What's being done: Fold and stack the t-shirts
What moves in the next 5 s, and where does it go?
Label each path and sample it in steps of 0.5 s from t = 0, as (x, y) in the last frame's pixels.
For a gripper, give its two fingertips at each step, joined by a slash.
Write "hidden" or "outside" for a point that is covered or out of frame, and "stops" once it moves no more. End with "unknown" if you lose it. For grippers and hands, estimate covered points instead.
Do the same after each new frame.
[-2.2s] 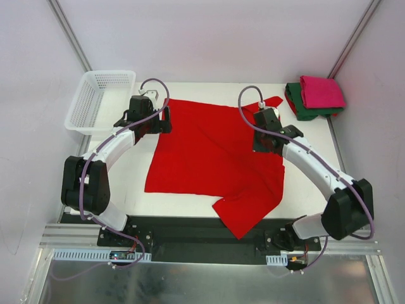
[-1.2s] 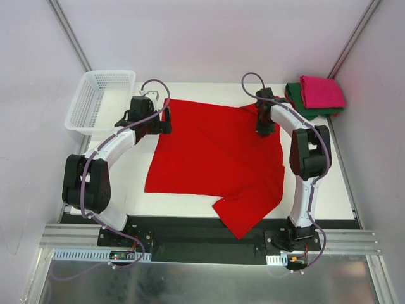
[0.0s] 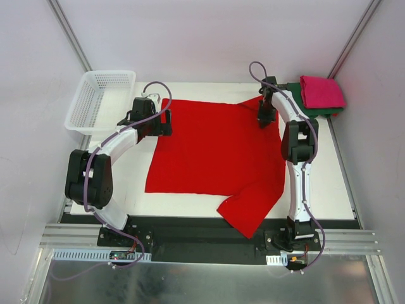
red t-shirt: (220, 155) (221, 153) (221, 152) (221, 152) (221, 152) (221, 152) (221, 152) (221, 152) (220, 151) (218, 149) (215, 147)
robot's left gripper: (153, 130)/(172, 130) (152, 130)/(171, 130) (152, 124)/(171, 125) (164, 117)/(181, 117) (178, 113)/(178, 113) (177, 116)/(177, 116) (169, 114)/(169, 114) (165, 113)/(165, 113) (160, 111)/(160, 111) (161, 107)/(161, 107) (157, 105)/(157, 105)
robot's right gripper: (263, 128)/(263, 128) (260, 123)/(260, 123) (260, 118)/(260, 118) (258, 119)/(259, 119) (253, 136)/(261, 137) (252, 140)/(264, 141) (252, 141)/(264, 142) (253, 142)/(266, 143) (253, 142)/(266, 143) (256, 144)/(269, 145) (259, 148)/(272, 149)

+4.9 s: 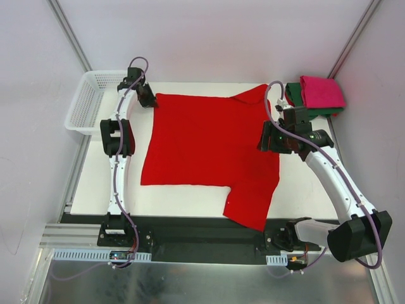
robot's left gripper: (158, 105)/(158, 105) (156, 101)/(158, 100) (154, 94)/(168, 86) (160, 145)/(177, 139) (151, 176)/(171, 173) (136, 180)/(157, 173) (136, 176)/(157, 170) (137, 174)/(158, 169) (140, 173)/(161, 168) stops
robot's right gripper: (258, 147)/(272, 149) (259, 149)/(273, 151) (256, 158)/(270, 159) (248, 181)/(262, 181) (249, 196)/(264, 196) (257, 209)/(272, 212) (255, 222)/(270, 225) (253, 223)/(266, 227) (257, 223)/(267, 225) (260, 225)/(261, 225) (253, 216)/(253, 216)

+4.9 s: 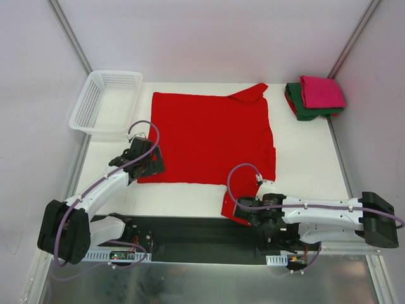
red t-shirt: (213, 145) (213, 144) (213, 144) (213, 144) (213, 143) (213, 142) (212, 139) (211, 135) (210, 131) (209, 129) (209, 127)
robot's left gripper: (140, 173)/(161, 168) (136, 173)/(158, 168) (130, 176)/(148, 169) (137, 180)/(149, 175) (142, 176)/(143, 176) (144, 175)/(144, 175) (146, 163)/(147, 163) (145, 156)/(145, 156) (145, 147)/(145, 147) (145, 140)/(145, 140) (144, 139)/(144, 139)
robot's right gripper: (255, 219)/(255, 219) (254, 210)/(254, 210) (253, 206)/(253, 206) (253, 204)/(253, 204) (253, 203)/(253, 203) (257, 199)/(257, 199) (272, 180)/(272, 180) (277, 160)/(277, 160) (280, 145)/(280, 145) (283, 134)/(283, 134) (285, 126)/(285, 126)

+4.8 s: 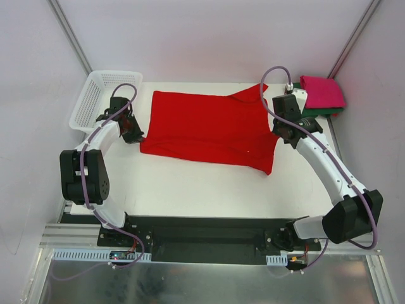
robot's left gripper: (143, 140)/(143, 140) (144, 136)/(144, 136) (145, 132)/(146, 131) (147, 132)/(147, 132) (148, 130)/(150, 129) (142, 128)/(159, 120) (148, 129)/(166, 122) (179, 148)/(180, 148) (178, 144)/(178, 144) (178, 141)/(178, 141) (178, 146)/(178, 146)
robot's right gripper: (284, 129)/(284, 129) (285, 119)/(285, 119) (282, 111)/(282, 111) (279, 112)/(279, 112) (277, 111)/(277, 111) (272, 110)/(283, 113) (267, 121)/(279, 123) (261, 149)/(261, 149) (245, 145)/(245, 145) (241, 147)/(241, 147) (242, 149)/(242, 149)

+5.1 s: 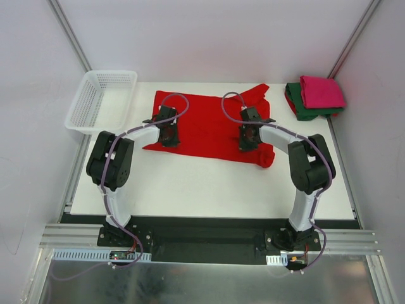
red t-shirt: (211, 126) (211, 135) (207, 144) (204, 148) stops
robot's left gripper: (177, 146)/(177, 146) (174, 156)/(174, 156) (170, 171)/(170, 171) (163, 171)/(171, 170) (161, 171)/(168, 170) (161, 172)/(167, 171) (161, 172)/(167, 171) stops
robot's right gripper: (242, 151)/(242, 151) (245, 160)/(245, 160) (251, 169)/(251, 169) (253, 163)/(253, 163) (252, 164)/(254, 164) (255, 163)/(257, 163) (254, 165)/(258, 165) (255, 165)/(255, 165) (256, 159)/(256, 159) (257, 155)/(257, 155) (256, 159)/(257, 159)

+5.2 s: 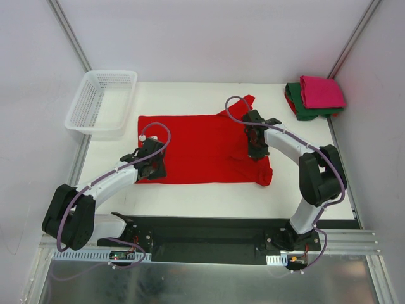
robot's right gripper: (256, 159)/(256, 159) (256, 159)/(256, 159) (254, 153)/(254, 153) (253, 154)/(254, 154) (253, 160)/(255, 160) (252, 161)/(256, 160) (254, 162)/(256, 162) (256, 161)/(256, 161) (256, 159)/(256, 159) (252, 152)/(252, 152) (241, 139)/(241, 139)

